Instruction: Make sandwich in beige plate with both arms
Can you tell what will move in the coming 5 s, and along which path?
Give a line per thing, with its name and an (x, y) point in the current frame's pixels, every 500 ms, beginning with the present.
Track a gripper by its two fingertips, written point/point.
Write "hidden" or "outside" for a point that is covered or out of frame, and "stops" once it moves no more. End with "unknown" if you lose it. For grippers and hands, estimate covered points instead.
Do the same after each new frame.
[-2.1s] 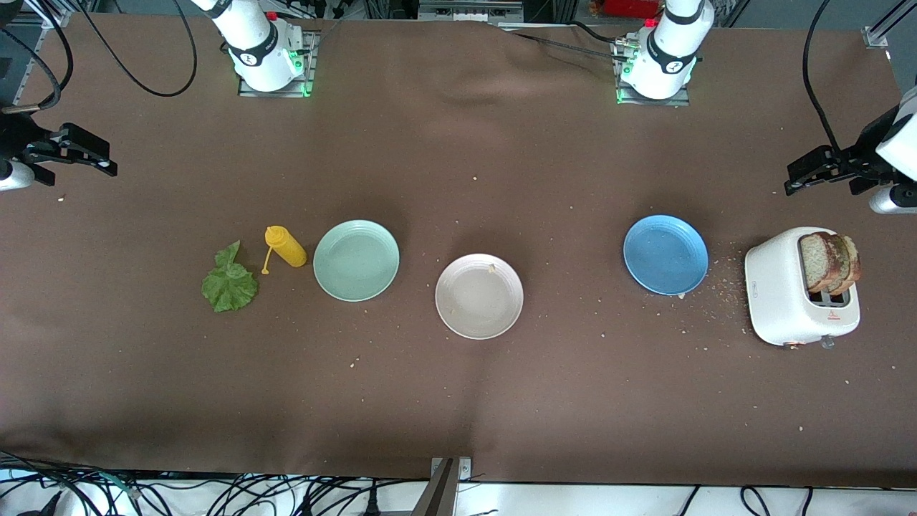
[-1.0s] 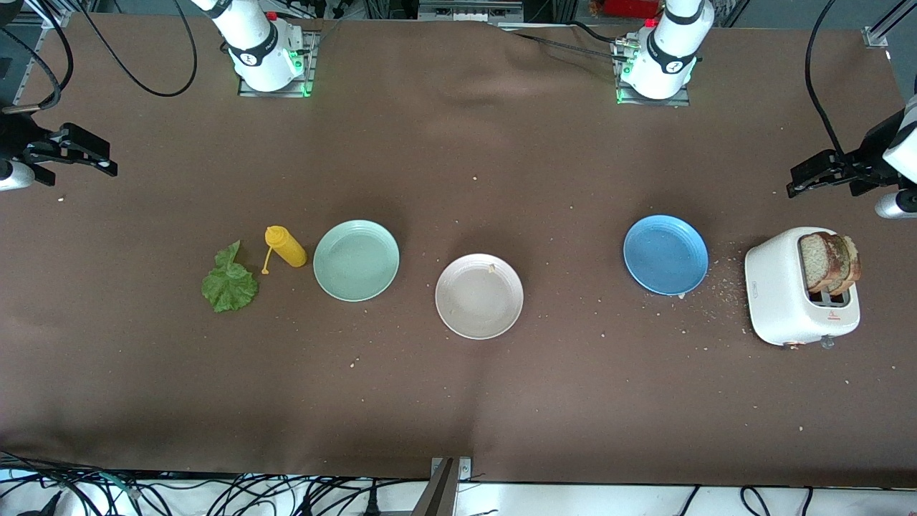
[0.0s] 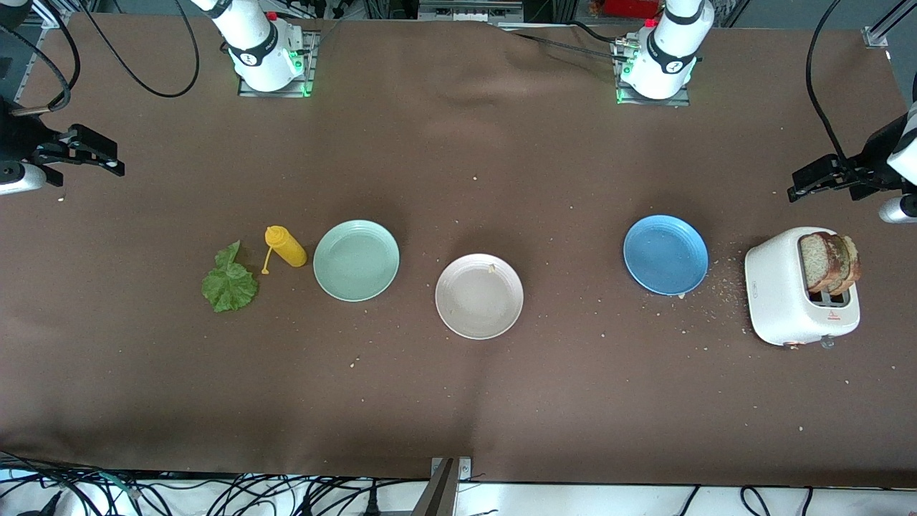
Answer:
robot's left gripper: (793, 195)/(850, 193) (792, 196)/(849, 194) (791, 196)/(848, 194) (794, 196)/(851, 194) (794, 197)/(851, 195) (793, 197)/(850, 195) (793, 198)/(849, 196) (793, 198)/(849, 196) (768, 221)/(821, 219) (788, 235)/(836, 235) (800, 257)/(848, 260)
robot's right gripper: (63, 181)/(120, 171) (64, 180)/(121, 171) (58, 179)/(116, 171) (65, 179)/(122, 171) (66, 178)/(123, 170) (69, 179)/(125, 170) (73, 176)/(128, 174) (78, 181)/(132, 177) (99, 200)/(146, 183) (140, 224)/(171, 194) (198, 260)/(216, 224)

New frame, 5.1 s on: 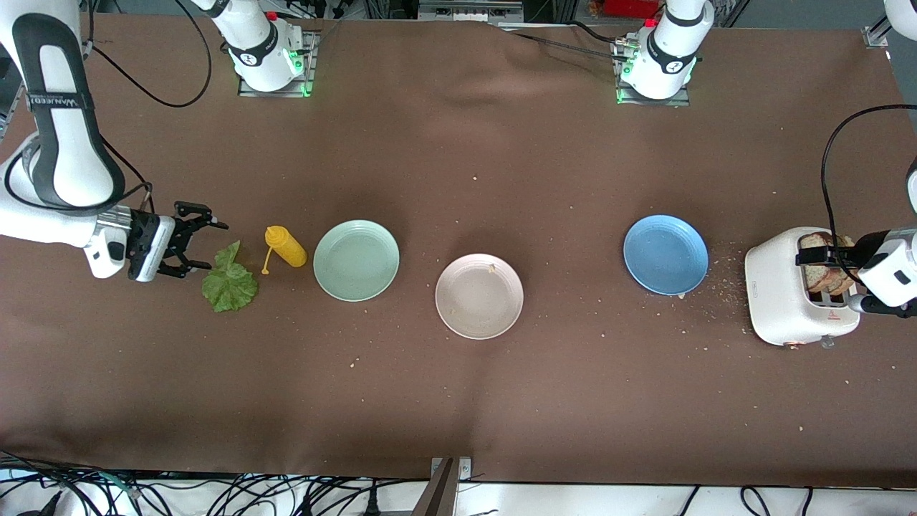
bread slice: (820, 262) (820, 262) (829, 262) (812, 260) (702, 257) (559, 269) (485, 281) (479, 287) (488, 292) stops
yellow mustard bottle: (285, 247) (285, 247) (285, 247) (285, 246) (283, 245) (263, 247) (249, 258) (264, 272) (309, 272) (350, 257) (382, 247)
robot's left gripper: (799, 259)/(847, 263) (799, 265)/(838, 267) (821, 266)/(827, 267) (848, 249)/(853, 249) (717, 258)/(719, 258) (584, 272)/(585, 272) (480, 285)/(483, 285) (485, 287)/(493, 288) (511, 303)/(535, 304) (590, 320)/(623, 321) (700, 302)/(739, 300)
robot's right gripper: (208, 264)/(224, 228) (253, 273)/(260, 235) (285, 272)/(290, 235) (292, 265)/(295, 227) (299, 249)/(299, 231) (284, 244)/(284, 241) (264, 257)/(264, 255) (289, 270)/(289, 267) (329, 278)/(330, 276) (375, 272)/(376, 270) (403, 263)/(404, 261)

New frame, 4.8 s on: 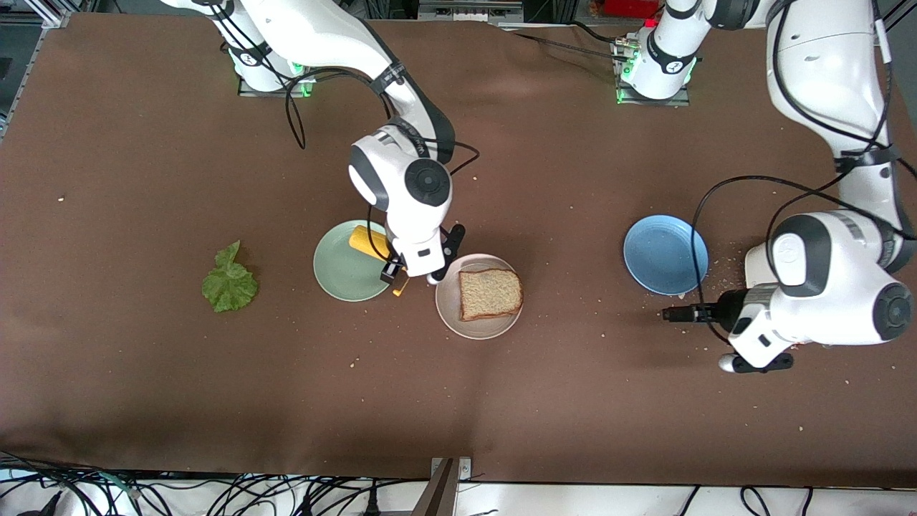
yellow mustard bottle: (377, 247) (392, 248) (374, 256) (354, 276) (306, 276) (277, 262) (276, 255) stops
robot's left gripper: (663, 314)/(700, 312) (744, 282)/(793, 282) (752, 278)/(803, 277) (751, 278)/(801, 277) (751, 278)/(802, 277) (756, 276)/(807, 275) (756, 275)/(807, 273) (758, 274)/(809, 273) (773, 270)/(826, 268) stops
robot's right gripper: (394, 265)/(395, 264) (408, 265)/(409, 263) (401, 272)/(402, 270) (376, 281)/(377, 279) (326, 277)/(326, 275) (300, 257)/(299, 255) (303, 249)/(302, 248) (306, 250)/(304, 243) (288, 264)/(282, 230) (252, 260)/(245, 222) (197, 258)/(195, 216)

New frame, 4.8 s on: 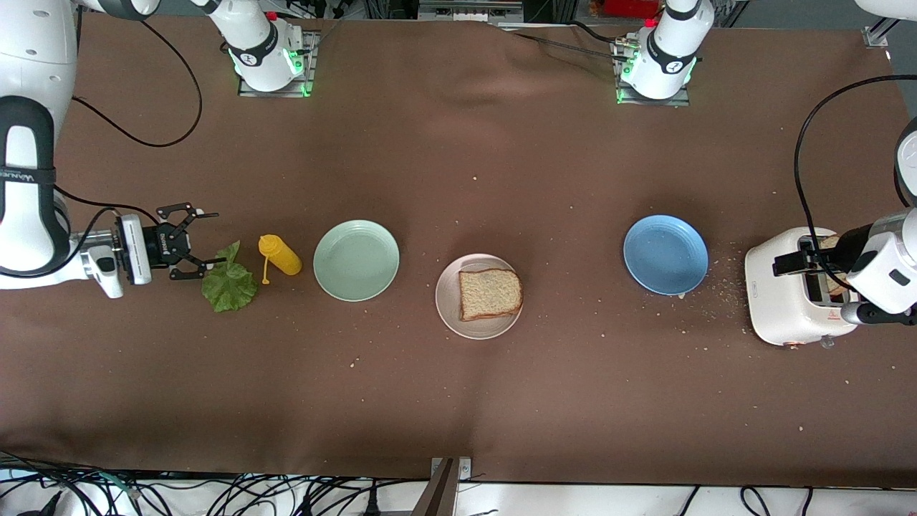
green lettuce leaf: (229, 281) (229, 281) (229, 281) (229, 281) (229, 281) (228, 282) (225, 288) (216, 286) (207, 283) (276, 284) (370, 287)
robot's right gripper: (224, 257)/(217, 216) (186, 261)/(191, 221) (160, 268)/(189, 235) (164, 285)/(201, 263) (203, 274)/(239, 261) (214, 274)/(232, 268) (217, 279)/(224, 276) (211, 282)/(215, 281) (187, 271)/(191, 270) (297, 260)/(301, 259) (430, 273)/(434, 273)

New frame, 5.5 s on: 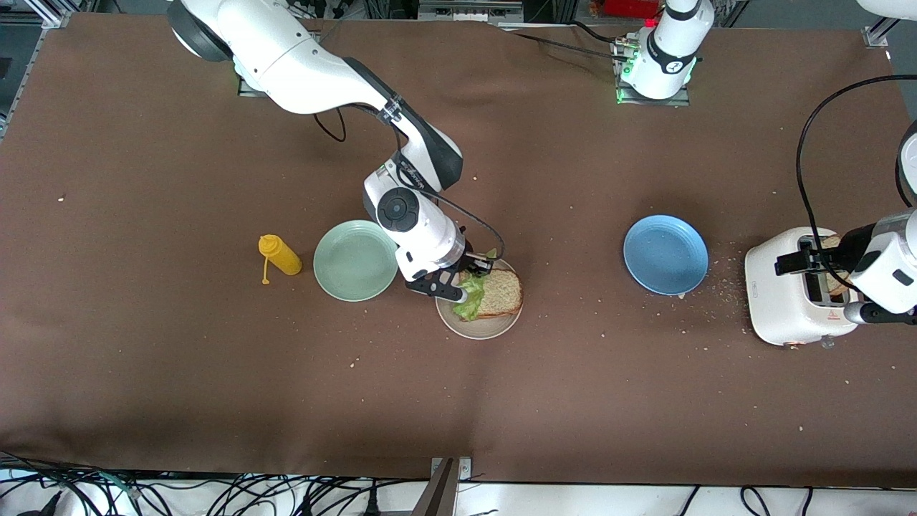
bread slice: (840, 265) (840, 265) (840, 265) (840, 265) (840, 265) (840, 265) (840, 265) (840, 265) (840, 265) (851, 263) (798, 251)
robot's left gripper: (779, 268)/(832, 265) (779, 268)/(832, 265) (779, 268)/(832, 265) (779, 268)/(832, 265) (783, 268)/(836, 265) (825, 268)/(876, 265) (824, 273)/(871, 272) (826, 265)/(869, 263) (835, 261)/(845, 261) (864, 259)/(868, 259) (838, 232)/(842, 233)
robot's right gripper: (474, 274)/(478, 274) (470, 278)/(487, 282) (424, 258)/(464, 267) (315, 251)/(361, 258) (163, 225)/(214, 228) (66, 175)/(127, 176) (69, 177)/(126, 179) (50, 169)/(107, 173) (62, 161)/(119, 167) (62, 161)/(119, 168) (66, 173)/(122, 180)

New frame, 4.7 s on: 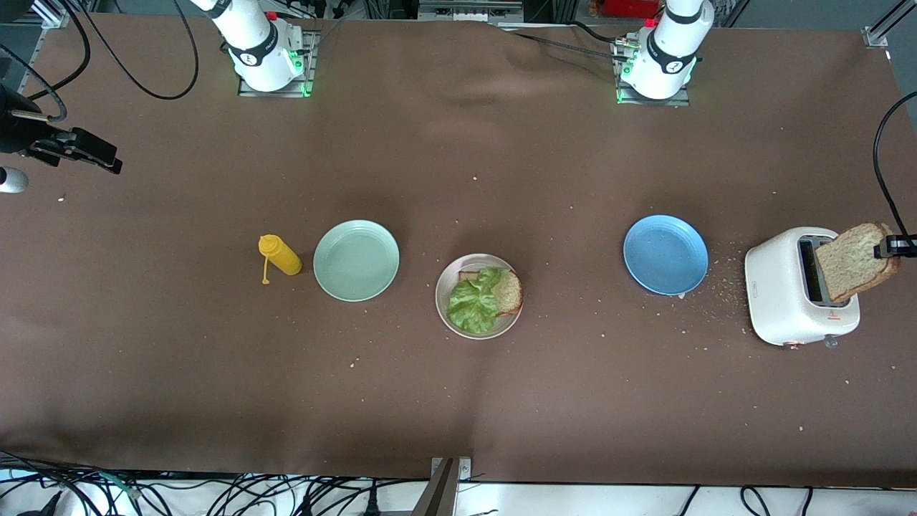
bread slice: (855, 262) (763, 245) (609, 244) (530, 264) (490, 276) (485, 279) (480, 281) stops
robot's left gripper: (877, 250)/(882, 250) (786, 233)/(789, 234) (624, 238)/(626, 239) (539, 262)/(542, 262) (500, 272)/(502, 273) (480, 275)/(483, 275) (482, 282)/(488, 282) (486, 293)/(513, 292) (560, 326)/(589, 321) (635, 332)/(669, 327) (670, 329)/(704, 321)
robot's right gripper: (60, 161)/(117, 168) (75, 177)/(131, 182) (81, 178)/(137, 183) (63, 175)/(119, 182) (49, 163)/(105, 171) stops

